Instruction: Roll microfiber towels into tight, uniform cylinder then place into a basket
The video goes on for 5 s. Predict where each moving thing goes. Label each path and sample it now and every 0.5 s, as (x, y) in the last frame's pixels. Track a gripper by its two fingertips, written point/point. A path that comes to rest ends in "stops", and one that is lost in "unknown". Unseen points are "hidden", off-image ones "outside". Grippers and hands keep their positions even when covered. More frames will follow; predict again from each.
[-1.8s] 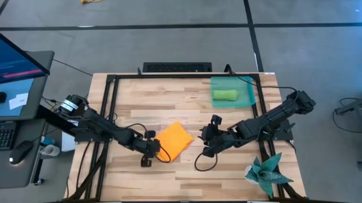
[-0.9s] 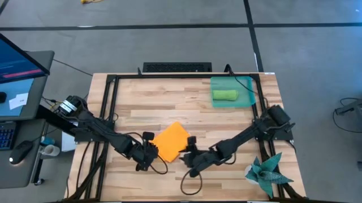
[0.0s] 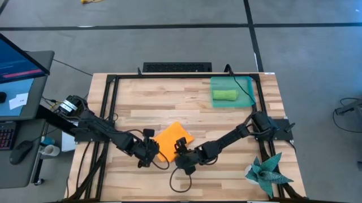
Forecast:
robot's left gripper: (157, 146)/(157, 149) (157, 146)/(157, 149) (157, 146)/(157, 150) (157, 150)/(156, 153) (160, 142)/(160, 146) (155, 137)/(156, 140) (154, 145)/(155, 148) (149, 146)/(150, 149) (149, 142)/(149, 145) (153, 142)/(154, 145) (159, 143)/(160, 146)
robot's right gripper: (176, 158)/(174, 153) (175, 156)/(174, 151) (175, 151)/(175, 151) (170, 141)/(170, 140) (165, 129)/(165, 129) (167, 134)/(167, 133) (166, 140)/(166, 140) (166, 145)/(165, 144) (164, 150)/(164, 148) (168, 153)/(167, 148) (179, 147)/(178, 143)

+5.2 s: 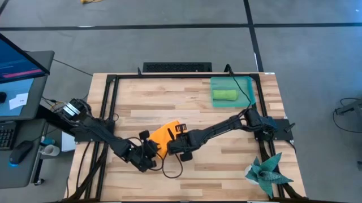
orange microfiber towel: (168, 139) (169, 140) (171, 143) (170, 144) (171, 146) (172, 146) (172, 146) (173, 148) (177, 147) (179, 146) (180, 146)
robot's left gripper: (160, 144)/(161, 147) (161, 149)/(161, 152) (161, 156)/(161, 160) (168, 160)/(168, 163) (170, 161)/(169, 165) (170, 160)/(170, 163) (161, 153)/(161, 157) (160, 156)/(159, 160) (165, 164)/(164, 168) (167, 160)/(167, 164) (175, 143)/(175, 146)
robot's right gripper: (179, 143)/(178, 139) (183, 142)/(183, 138) (187, 138)/(187, 134) (175, 149)/(174, 144) (174, 153)/(174, 149) (181, 153)/(181, 148) (172, 158)/(172, 153) (179, 159)/(179, 154) (188, 156)/(187, 151) (199, 155)/(199, 151) (207, 159)/(208, 154)

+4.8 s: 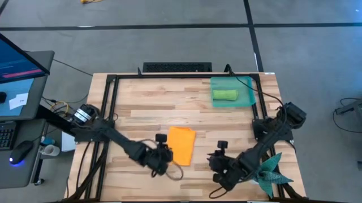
orange microfiber towel: (180, 146) (180, 146) (178, 148) (177, 149) (177, 149) (177, 149) (177, 149) (179, 148) (179, 146) (178, 156) (175, 160)
robot's left gripper: (172, 148)/(172, 151) (172, 141)/(172, 144) (168, 147)/(168, 150) (165, 164)/(164, 167) (165, 166)/(164, 170) (169, 164)/(167, 171) (168, 162)/(166, 169) (168, 158)/(166, 165) (167, 158)/(166, 161) (163, 171)/(163, 172) (162, 178)/(162, 178)
robot's right gripper: (207, 158)/(208, 154) (207, 158)/(207, 154) (202, 159)/(203, 155) (194, 169)/(194, 164) (188, 171)/(187, 166) (189, 170)/(188, 162) (188, 168)/(186, 160) (188, 163)/(188, 157) (188, 159)/(188, 159) (189, 175)/(189, 174) (186, 173)/(186, 173)

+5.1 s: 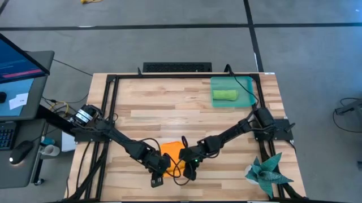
robot's left gripper: (162, 177)/(162, 178) (156, 167)/(156, 171) (158, 186)/(157, 189) (165, 170)/(165, 171) (162, 168)/(162, 168) (163, 167)/(163, 167) (163, 166)/(163, 166) (164, 165)/(164, 166) (164, 165)/(164, 166) (163, 165)/(163, 169) (161, 165)/(160, 169)
robot's right gripper: (185, 172)/(185, 172) (184, 171)/(185, 170) (183, 170)/(183, 170) (183, 170)/(183, 170) (184, 172)/(184, 170) (187, 168)/(188, 164) (184, 175)/(183, 170) (180, 171)/(180, 169) (182, 164)/(182, 163) stops

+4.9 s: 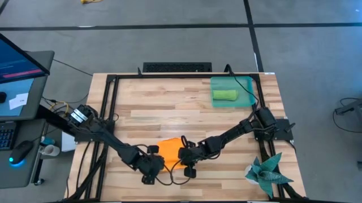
robot's right gripper: (182, 165)/(182, 164) (182, 165)/(182, 164) (182, 165)/(182, 163) (183, 164)/(184, 160) (189, 165)/(189, 160) (183, 168)/(181, 164) (182, 166)/(180, 159) (183, 168)/(180, 160) (183, 169)/(180, 162) (183, 167)/(180, 159) (182, 165)/(181, 158)

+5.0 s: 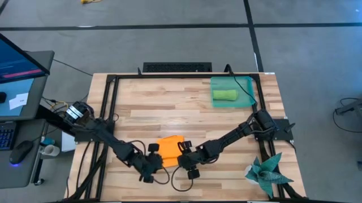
orange microfiber towel: (171, 151) (171, 151) (171, 150) (171, 150) (171, 153) (171, 158) (171, 160) (169, 158) stops
robot's left gripper: (164, 163)/(163, 168) (163, 165)/(162, 169) (164, 162)/(163, 170) (165, 159)/(163, 166) (161, 155)/(161, 156) (158, 180)/(158, 181) (158, 171)/(158, 172) (154, 170)/(154, 175) (158, 178)/(157, 183) (165, 171)/(164, 176) (165, 164)/(165, 169)
robot's right gripper: (182, 165)/(181, 158) (182, 165)/(180, 158) (181, 165)/(180, 158) (181, 165)/(180, 158) (181, 163)/(181, 162) (184, 181)/(184, 180) (181, 167)/(181, 167) (182, 163)/(182, 162) stops

